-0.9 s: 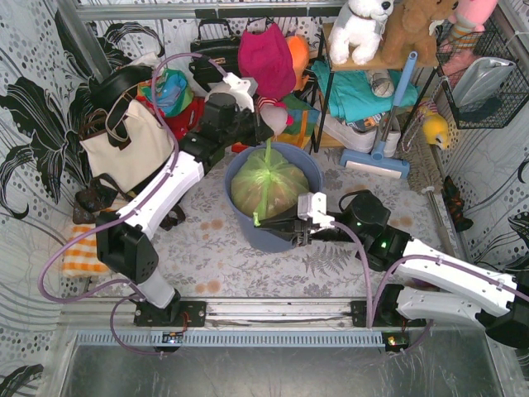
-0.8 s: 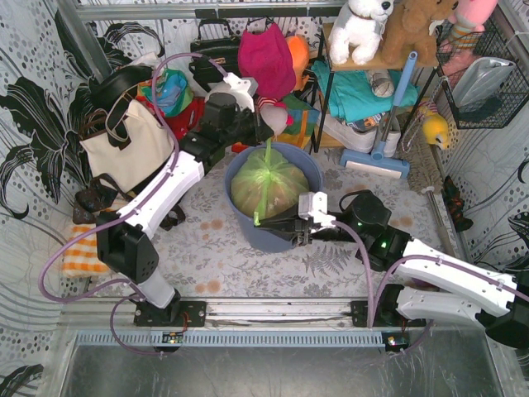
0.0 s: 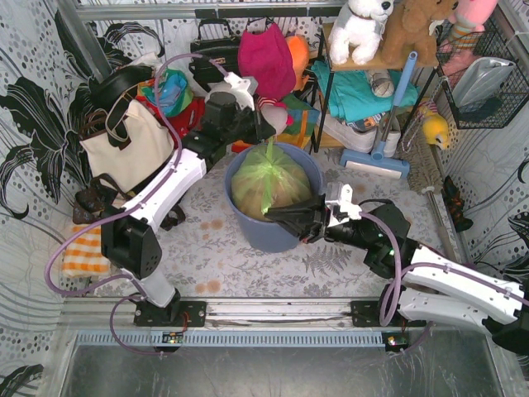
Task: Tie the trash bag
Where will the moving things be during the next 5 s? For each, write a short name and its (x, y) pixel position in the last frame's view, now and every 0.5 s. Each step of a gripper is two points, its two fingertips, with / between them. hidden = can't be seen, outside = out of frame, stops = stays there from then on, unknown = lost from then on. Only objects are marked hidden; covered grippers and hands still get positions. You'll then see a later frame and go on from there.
robot's left gripper: (274, 128)/(274, 128) (273, 133)/(273, 133) (273, 134)/(273, 134) (274, 108)/(274, 108) (276, 120)/(276, 120) (276, 129)/(276, 129) (280, 108)/(280, 108) (277, 133)/(277, 133) (279, 111)/(279, 111) (293, 115)/(293, 115) (292, 116)/(293, 116)
robot's right gripper: (265, 213)/(265, 211) (263, 237)/(269, 203) (259, 207)/(259, 204) (261, 203)/(261, 203) (261, 225)/(261, 225) (264, 236)/(264, 236) (264, 228)/(264, 228) (264, 251)/(264, 251) (263, 210)/(263, 210) (254, 146)/(254, 146) (258, 139)/(258, 139)

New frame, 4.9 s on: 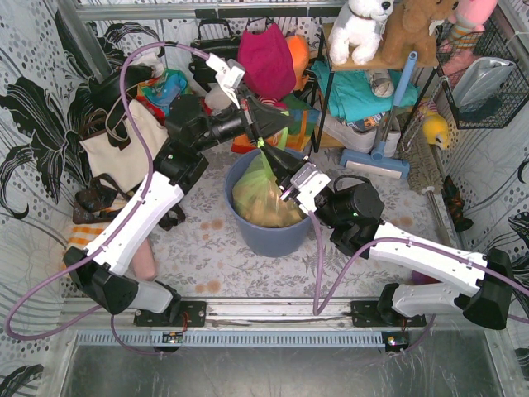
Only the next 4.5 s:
robot's left gripper: (293, 116)/(293, 116) (277, 97)/(288, 107) (227, 95)/(250, 101) (183, 141)/(213, 132) (167, 191)/(193, 181) (162, 190)/(189, 183) (170, 190)/(197, 187) stops
robot's right gripper: (258, 139)/(258, 139) (262, 147)/(280, 129) (299, 127)/(328, 109) (358, 143)/(392, 136) (374, 199)/(403, 199) (371, 193)/(399, 195) (364, 195)/(391, 194) (368, 191)/(396, 192) stops

